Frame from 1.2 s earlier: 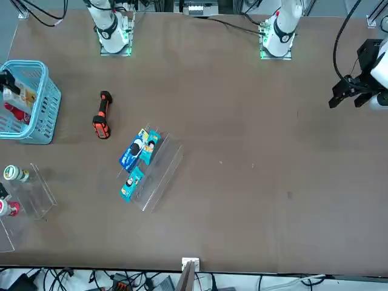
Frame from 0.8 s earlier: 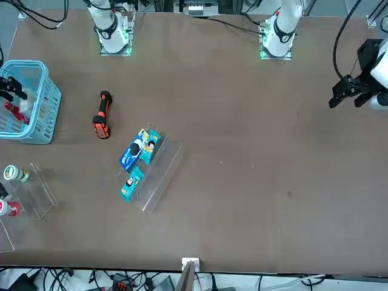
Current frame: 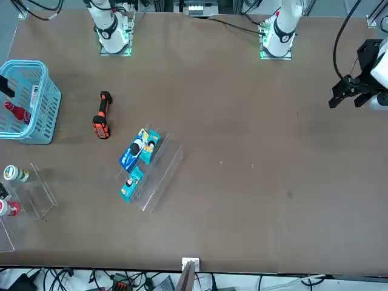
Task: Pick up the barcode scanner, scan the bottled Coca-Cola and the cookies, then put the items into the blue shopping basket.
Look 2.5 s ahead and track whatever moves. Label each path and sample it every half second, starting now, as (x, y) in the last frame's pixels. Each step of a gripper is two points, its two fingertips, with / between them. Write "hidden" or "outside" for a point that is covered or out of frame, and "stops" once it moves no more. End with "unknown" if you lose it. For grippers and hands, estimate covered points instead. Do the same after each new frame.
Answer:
left gripper: (14, 95)/(0, 97) (19, 83)/(0, 85) (43, 85)/(18, 84) (59, 91)/(34, 87) (57, 97)/(33, 94) (56, 104)/(31, 101)

